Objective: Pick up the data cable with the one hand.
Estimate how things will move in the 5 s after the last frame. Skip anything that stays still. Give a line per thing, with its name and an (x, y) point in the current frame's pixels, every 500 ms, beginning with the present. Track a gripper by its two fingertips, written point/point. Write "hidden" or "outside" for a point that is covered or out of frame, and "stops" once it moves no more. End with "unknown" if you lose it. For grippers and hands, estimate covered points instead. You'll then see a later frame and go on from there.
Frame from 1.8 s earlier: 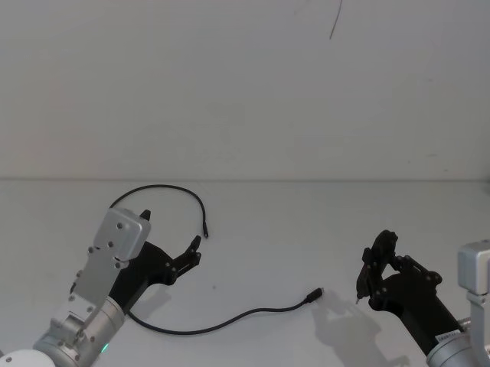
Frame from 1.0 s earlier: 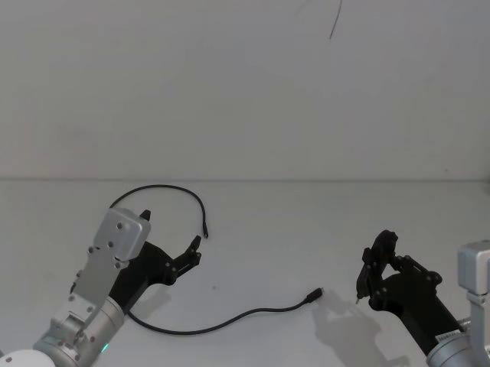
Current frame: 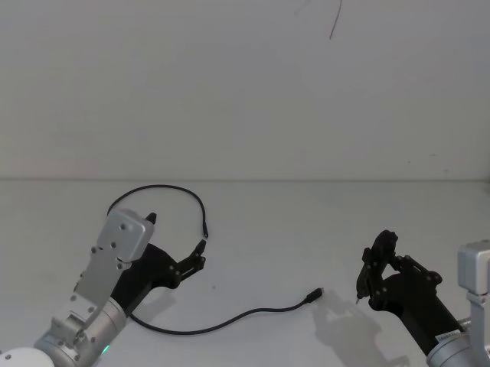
robot's left gripper: (157, 214)/(204, 243) (178, 225)/(219, 260) (197, 232)/(229, 272) (210, 239)/(238, 278) (217, 255)/(240, 294) (230, 269)/(251, 309) (239, 281)/(260, 321) (239, 283)/(262, 321) (238, 283)/(262, 321) (240, 286)/(261, 324) (245, 295)/(257, 316)

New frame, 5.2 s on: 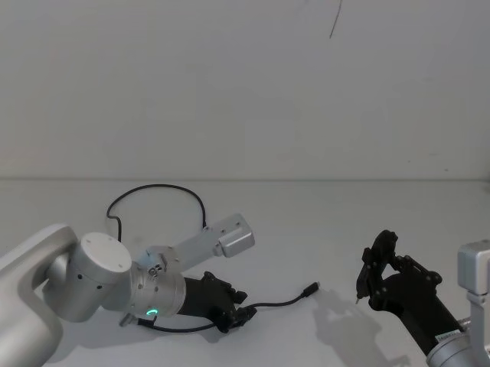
black voltage tester pen: (375, 264) (377, 260) (385, 240) (396, 219) (399, 226) (389, 237) (375, 237) (368, 238) (366, 239) stops
robot's left gripper: (247, 299)/(254, 312) (250, 304)/(252, 306) (256, 301)/(257, 304) (238, 300)/(239, 304) (230, 300)/(231, 304) stops
robot's right gripper: (369, 254)/(383, 250) (370, 252)/(384, 249) (379, 228)/(393, 226) (395, 204)/(408, 203) (403, 212)/(414, 213) (388, 227)/(399, 228) (374, 226)/(384, 226) (368, 226)/(378, 226) stops

